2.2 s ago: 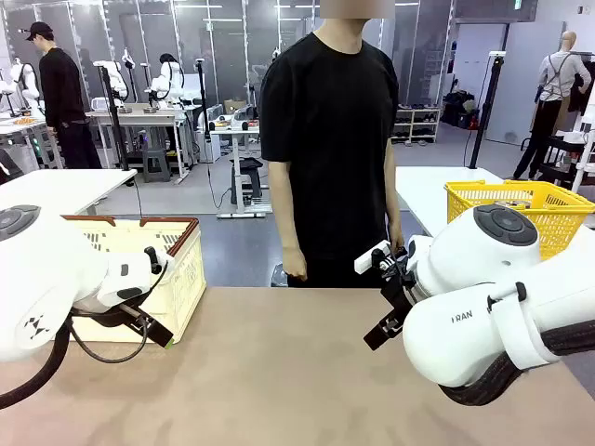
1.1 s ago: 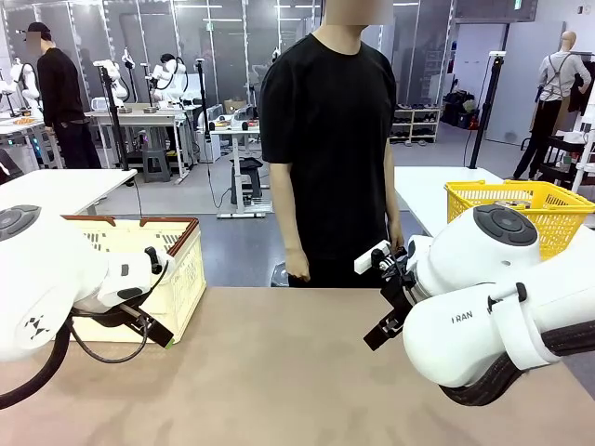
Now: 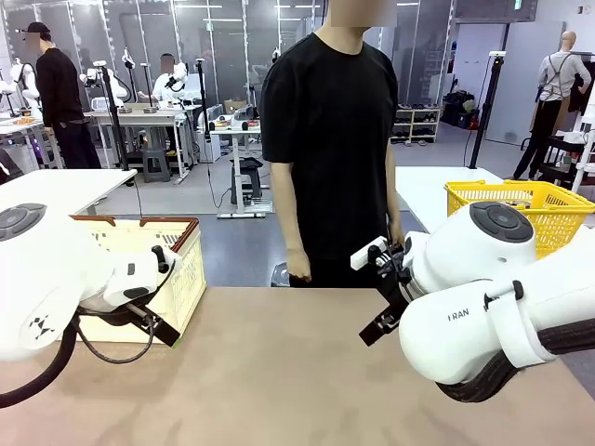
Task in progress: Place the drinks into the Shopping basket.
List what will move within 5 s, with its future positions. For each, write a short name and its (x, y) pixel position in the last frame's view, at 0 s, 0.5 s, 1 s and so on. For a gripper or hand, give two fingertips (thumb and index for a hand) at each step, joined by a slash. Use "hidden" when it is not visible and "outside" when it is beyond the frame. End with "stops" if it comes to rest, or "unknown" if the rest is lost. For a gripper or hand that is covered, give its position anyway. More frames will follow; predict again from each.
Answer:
hand on the left: (310, 281)/(303, 280) (342, 251)/(339, 255) (374, 222)/(376, 229) outside outside (391, 224)/(390, 232) (355, 272)/(350, 278) (382, 254)/(377, 261) (423, 225)/(419, 233) outside outside
robot's left gripper: (176, 341)/(146, 320) (191, 306)/(160, 282) (198, 296)/(168, 268) (196, 295)/(165, 268) (196, 296)/(165, 268) (164, 307)/(132, 287) (122, 324)/(83, 317) stops
robot's right gripper: (398, 314)/(366, 338) (393, 258)/(357, 284) (391, 242)/(351, 271) (392, 242)/(352, 270) (392, 242)/(352, 270) (429, 260)/(386, 277) (452, 297)/(406, 298) stops

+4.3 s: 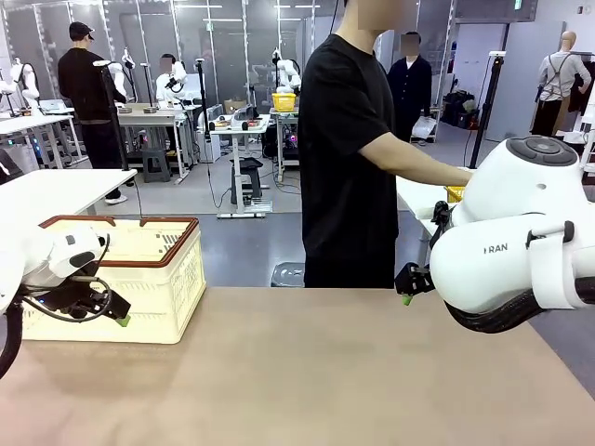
green and white soda can: hidden hidden hidden (416, 269) (483, 348) stops
hand on the left: outside outside outside (409, 253)/(418, 270) (480, 334)/(493, 345) (453, 337)/(453, 359) (377, 271)/(372, 277) (342, 276)/(339, 281) (470, 179)/(470, 189) (494, 196)/(497, 204) (488, 186)/(497, 187)
hand on the right: outside outside outside (390, 249)/(395, 256) outside outside (385, 246)/(386, 251) (390, 250)/(391, 255) outside outside (403, 238)/(405, 242)
robot's right gripper: (454, 301)/(407, 299) (454, 301)/(407, 299) (454, 301)/(407, 299) (454, 301)/(407, 299) (454, 301)/(407, 299) (454, 301)/(407, 299) (459, 298)/(412, 297) (511, 281)/(460, 283) (530, 289)/(478, 289) (526, 299)/(475, 298) (522, 317)/(473, 315)

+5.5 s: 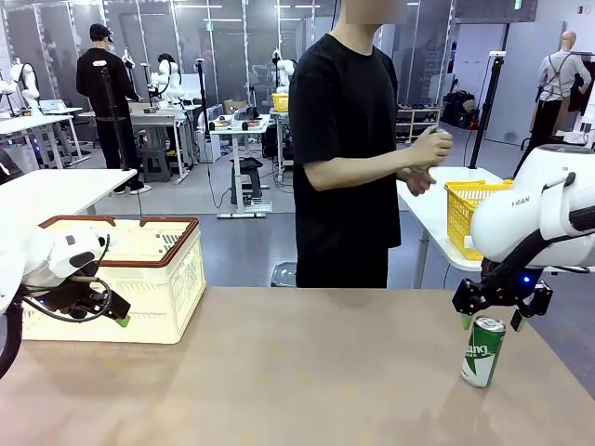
green and white soda can: (483, 351) (483, 351) (483, 351) (484, 352) (480, 331) (476, 304) (479, 291) (460, 303) (386, 323) (324, 325) (319, 324)
green and white soda can: (430, 151) (410, 175) (389, 188) (365, 186) (337, 203) (315, 220) (320, 217) (325, 216) (324, 218) hidden hidden
hand on the left: (435, 128)/(452, 140) (393, 81)/(398, 76) (340, 34)/(332, 19) (351, 148)/(354, 154) (331, 193)/(340, 203) (310, 216)/(322, 225) (315, 214)/(327, 221) (321, 211)/(334, 217) (320, 213)/(333, 221) stops
hand on the right: (421, 169)/(435, 181) (403, 168)/(416, 187) (396, 176)/(394, 198) (367, 174)/(375, 196) (343, 199)/(354, 221) (326, 229)/(337, 249) (333, 247)/(337, 256) (341, 250)/(345, 261) (340, 250)/(347, 263) outside outside
robot's right gripper: (513, 328)/(467, 325) (512, 333)/(465, 330) (505, 336)/(469, 333) (493, 340)/(479, 339) (498, 338)/(469, 336) (493, 289)/(463, 288) (497, 277)/(466, 276) (482, 290)/(451, 290) (387, 312)/(359, 317) (335, 306)/(309, 314) (329, 303)/(303, 312)

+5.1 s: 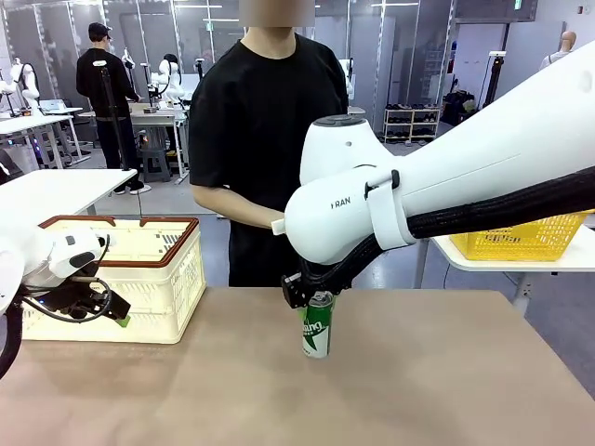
green and white soda can: (318, 324) (318, 340) stops
robot's right gripper: (328, 306)/(303, 315) (328, 321)/(304, 330) (327, 326)/(303, 334) (330, 323)/(297, 335) (333, 318)/(294, 333) (336, 299)/(297, 314) (344, 283)/(302, 300) (408, 276)/(363, 288) (515, 283)/(463, 287) (540, 293)/(486, 293) (540, 293)/(486, 293)

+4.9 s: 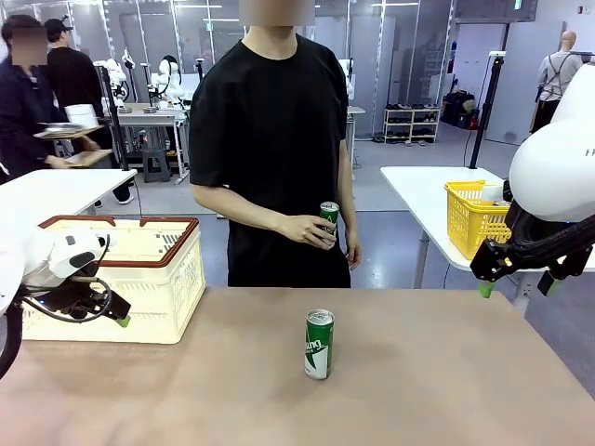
green and white soda can: (327, 225) (331, 236) (339, 265) (340, 289) (338, 310) (337, 317) stops
blue drink can: hidden hidden hidden hidden hidden hidden hidden hidden hidden (479, 182) (407, 171)
hand on the left: (321, 217)/(336, 227) (324, 227)/(337, 237) (329, 252)/(343, 267) (330, 273)/(342, 292) (327, 291)/(330, 314) (323, 287)/(315, 302) (321, 272)/(315, 277) (324, 273)/(320, 278) (331, 269)/(326, 273) (337, 245)/(336, 252) (352, 197)/(362, 214)
hand on the right: (349, 259)/(351, 269) (350, 258)/(351, 268) (351, 255)/(353, 264) (349, 251)/(353, 261) (350, 247)/(355, 257) (366, 244)/(367, 252) (389, 224)/(390, 232) (424, 193)/(433, 200) (483, 190)/(506, 192) (471, 170)/(491, 166) (414, 151)/(430, 168)
robot's left gripper: (125, 322)/(85, 316) (134, 320)/(93, 310) (125, 316)/(83, 302) (132, 320)/(90, 305) (210, 320)/(171, 302) (275, 325)/(238, 307) (234, 323)/(197, 305) (184, 349)/(147, 329) (185, 355)/(148, 334) (254, 335)/(218, 313) (313, 309)/(278, 286)

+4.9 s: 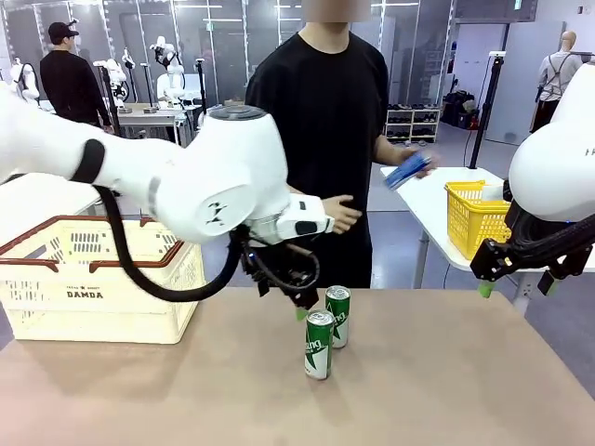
green and white soda can: (319, 345) (319, 345) (319, 345) (319, 345) (319, 345) (319, 345) (319, 345) (319, 345) (318, 345) (318, 345) (314, 321)
blue drink can: (407, 171) hidden hidden hidden hidden hidden hidden hidden (366, 215) (389, 215) (407, 213)
hand on the left: (352, 197)/(362, 214) outside outside outside outside outside outside outside (337, 223)/(349, 231) (295, 267)/(292, 273) outside
hand on the right: (414, 151)/(430, 168) outside outside outside outside (333, 234)/(337, 243) (335, 228)/(339, 236) (346, 216)/(351, 228) (369, 205)/(377, 225) (396, 205)/(394, 228) (416, 202)/(412, 226)
robot's left gripper: (305, 312)/(270, 289) (338, 312)/(302, 289) (341, 309)/(305, 287) (343, 311)/(308, 290) (344, 320)/(309, 300) (341, 331)/(306, 314) (340, 339)/(305, 322) (336, 342)/(308, 328) (331, 343)/(312, 332) (322, 339)/(321, 338) (328, 327)/(307, 316)

